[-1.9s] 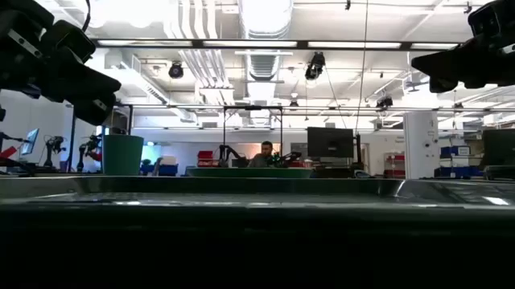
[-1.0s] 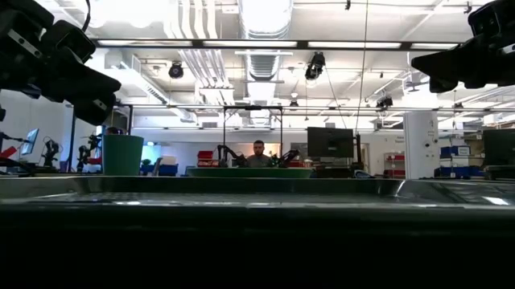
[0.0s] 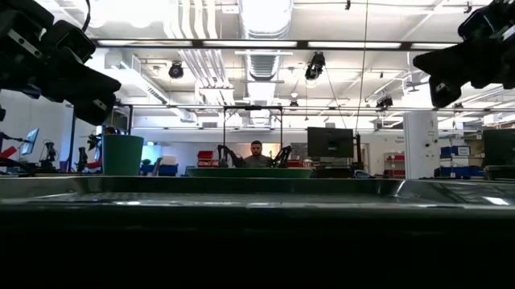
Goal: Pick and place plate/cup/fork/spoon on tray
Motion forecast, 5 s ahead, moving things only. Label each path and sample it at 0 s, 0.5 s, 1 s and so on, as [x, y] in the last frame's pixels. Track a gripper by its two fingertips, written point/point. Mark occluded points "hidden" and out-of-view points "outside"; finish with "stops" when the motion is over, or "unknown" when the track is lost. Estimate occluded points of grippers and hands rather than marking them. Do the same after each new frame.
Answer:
green cup: [122, 159] [122, 159] [122, 159] [122, 159] [122, 159] [122, 159] [122, 159] [122, 159] [122, 156] [122, 150] [121, 130]
robot's left gripper: [115, 87]/[115, 87] [115, 87]/[115, 87] [121, 30]/[121, 30] [128, 12]/[128, 12] outside outside [130, 70]/[132, 69] [119, 110]/[122, 110] [127, 129]/[130, 128] [127, 149]/[127, 149] [127, 117]/[127, 117]
robot's right gripper: [413, 72]/[412, 72] outside outside outside outside outside outside outside outside stops

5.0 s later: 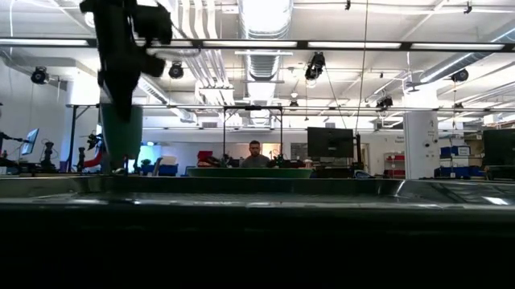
green cup: [121, 130] [125, 77] [127, 108] [121, 136] [118, 136] [114, 136] [116, 141] [119, 146] [121, 150] stops
robot's left gripper: [127, 117]/[127, 117] [112, 46]/[112, 46] [123, 83]/[123, 83] [117, 114]/[117, 114] [112, 110]/[112, 110] [110, 108]/[110, 108] [107, 107]/[107, 107] [104, 123]/[104, 123] [118, 130]/[117, 130] [137, 105]/[131, 96] [169, 53]/[171, 45]
robot's right gripper: outside outside outside outside outside outside outside outside outside outside [319, 8]/[319, 8]

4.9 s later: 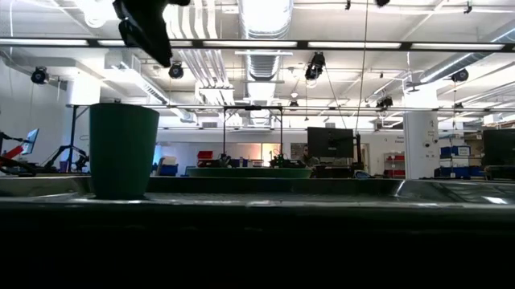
green plate: [249, 174] [249, 174] [249, 174] [249, 174] [249, 174] [250, 174] [251, 174] [261, 174] [268, 119] [302, 87] [292, 83]
robot's left gripper: [167, 60]/[168, 51] [158, 30]/[161, 21] [143, 35]/[145, 28] [142, 35]/[144, 28] [139, 41]/[141, 35] [137, 42]/[139, 36] [137, 43]/[139, 36] [137, 43]/[139, 36] [136, 44]/[138, 38] stops
robot's right gripper: outside [269, 14]/[269, 14] [278, 106]/[280, 107] [286, 157]/[284, 157] [278, 147]/[277, 150] [282, 159]/[280, 162] [283, 175]/[280, 176] [275, 184]/[275, 184] [260, 90]/[260, 90] [281, 4]/[281, 4] outside

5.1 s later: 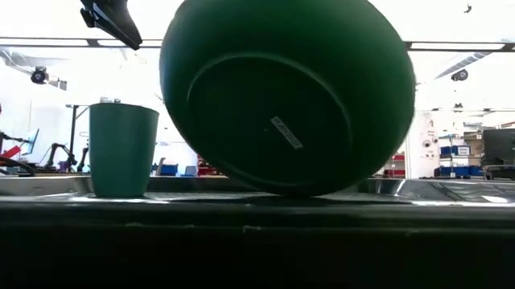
green plate: [287, 83] [232, 87] [161, 92] [204, 117] [211, 132] [178, 145] [169, 164] stops
robot's right gripper: outside outside outside [78, 68]/[82, 70] [32, 119]/[34, 121] outside/[21, 114] outside [265, 139]/[265, 139] [299, 116]/[300, 116] [316, 132]/[316, 132] [330, 165]/[331, 165]

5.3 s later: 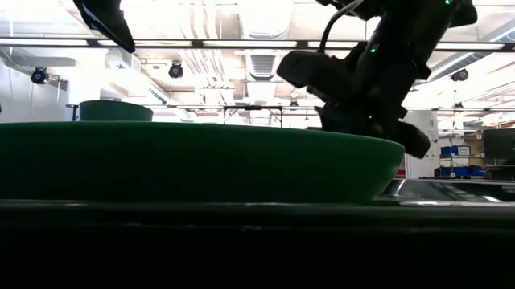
green plate: [169, 164] [150, 158] stops
metal spoon: hidden hidden hidden hidden hidden hidden hidden hidden hidden [371, 155] [361, 97]
robot's left gripper: [132, 48]/[131, 43] [132, 48]/[131, 43] [132, 48]/[131, 43] [132, 48]/[131, 43] [132, 48]/[131, 43] [132, 48]/[131, 43] [132, 50]/[131, 45] [124, 65]/[122, 61] [129, 62]/[127, 57] [130, 62]/[128, 57] [127, 58]/[125, 53]
robot's right gripper: [313, 180]/[313, 180] [310, 185]/[310, 185] [347, 110]/[347, 110] [352, 124]/[362, 124] [370, 149]/[389, 147] [358, 166]/[376, 167] [358, 182]/[376, 185] [370, 198]/[383, 199] [377, 201]/[377, 201] [371, 157]/[371, 157] [355, 93]/[355, 93]

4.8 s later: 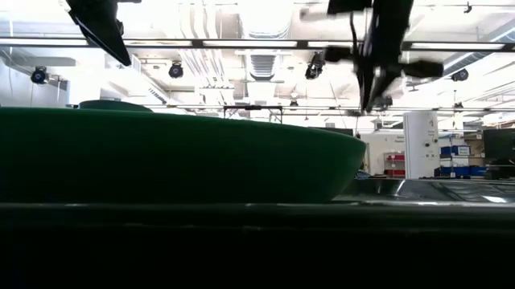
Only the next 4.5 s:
metal spoon: [360, 111] [361, 71] [398, 91] [404, 153] [406, 179] [391, 193] [377, 193] [374, 193] stops
metal tray: [257, 210] [257, 210] [257, 210] [257, 210] [252, 209] [247, 207] stops
robot's right gripper: [358, 115]/[358, 115] [366, 67]/[366, 67] [418, 83]/[419, 84] [425, 157]/[426, 157] [440, 225]/[441, 225] [389, 208]/[389, 208] [383, 211]/[384, 211] [380, 210]/[386, 211] [370, 189]/[375, 190] [444, 97]/[450, 97]

